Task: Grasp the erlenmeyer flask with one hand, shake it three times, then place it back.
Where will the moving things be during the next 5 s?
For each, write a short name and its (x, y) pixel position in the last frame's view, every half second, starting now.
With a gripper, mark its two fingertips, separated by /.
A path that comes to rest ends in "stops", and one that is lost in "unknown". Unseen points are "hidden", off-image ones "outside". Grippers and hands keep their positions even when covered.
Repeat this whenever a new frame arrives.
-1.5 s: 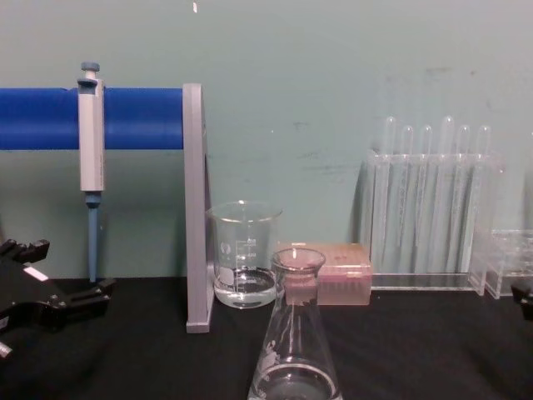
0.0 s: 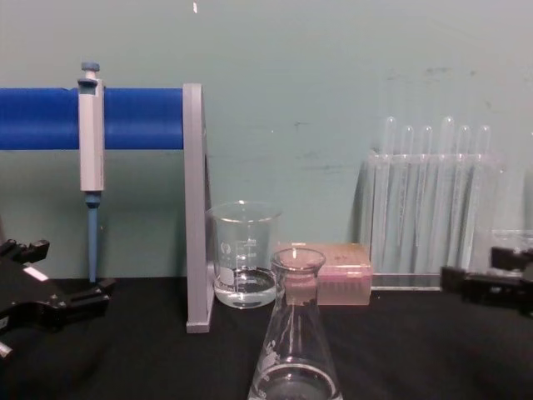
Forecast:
glass erlenmeyer flask: (296, 348) (296, 348) (296, 348) (296, 348) (296, 348) (296, 348) (306, 326) (331, 269) (356, 212) (383, 201) (383, 204)
robot's right gripper: (446, 276)/(494, 255) (360, 297)/(403, 268) (297, 300)/(342, 269) (260, 298)/(308, 266) (246, 298)/(294, 265) (249, 295)/(291, 267) (260, 287)/(282, 272) (274, 236)/(296, 225) (330, 142)/(354, 134) (356, 131)/(380, 125) (356, 136)/(380, 129)

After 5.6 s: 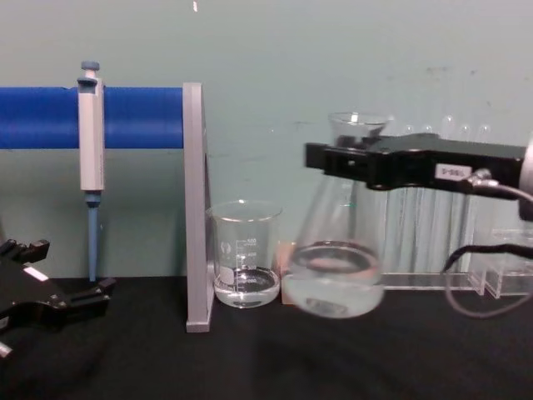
glass erlenmeyer flask: (341, 223) (266, 256) (236, 284) (296, 230) (385, 211) (412, 212) (358, 218) (278, 256) (248, 303) (282, 261) (370, 215)
robot's right gripper: (311, 151)/(335, 143) (227, 169)/(249, 157) (188, 194)/(208, 176) (254, 147)/(278, 138) (370, 145)/(397, 139) (396, 150)/(424, 146) (330, 143)/(356, 137) (231, 172)/(253, 159) (192, 219)/(210, 197) (237, 173)/(258, 160) (346, 147)/(370, 141)

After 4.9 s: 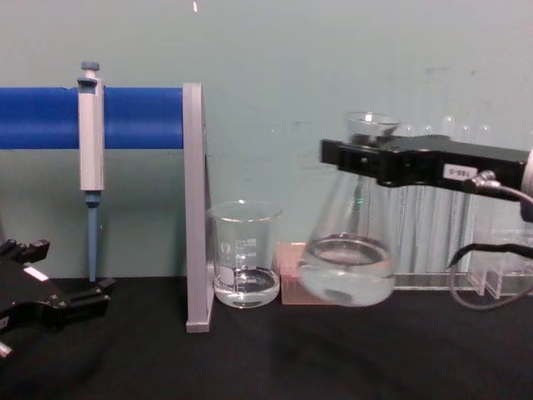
glass erlenmeyer flask: (354, 217) (417, 214) (423, 213) (375, 207) (322, 216) (310, 233) (301, 278) (298, 312) (299, 332) (299, 340) (299, 341)
robot's right gripper: (326, 147)/(350, 141) (401, 151)/(427, 146) (409, 154)/(435, 148) (345, 136)/(370, 131) (289, 144)/(312, 136) (278, 156)/(301, 146) (266, 213)/(288, 201) (264, 252)/(286, 238) (264, 271)/(286, 256) (263, 278)/(285, 264) (263, 281)/(286, 266)

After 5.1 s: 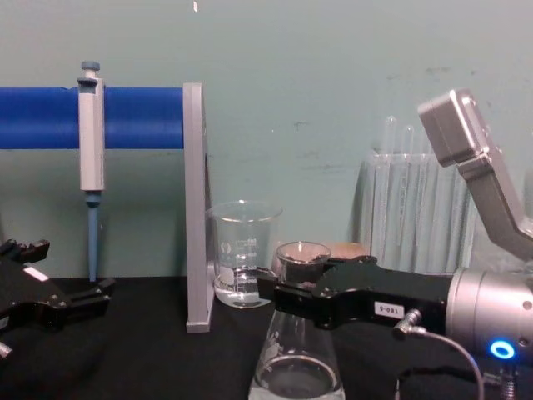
robot's right gripper: (263, 281)/(285, 266) (253, 287)/(294, 260) (250, 290)/(298, 258) (290, 288)/(334, 254) (350, 254)/(389, 223) (391, 165)/(448, 156) (379, 251)/(437, 236) (381, 302)/(438, 283) (381, 299)/(438, 281) stops

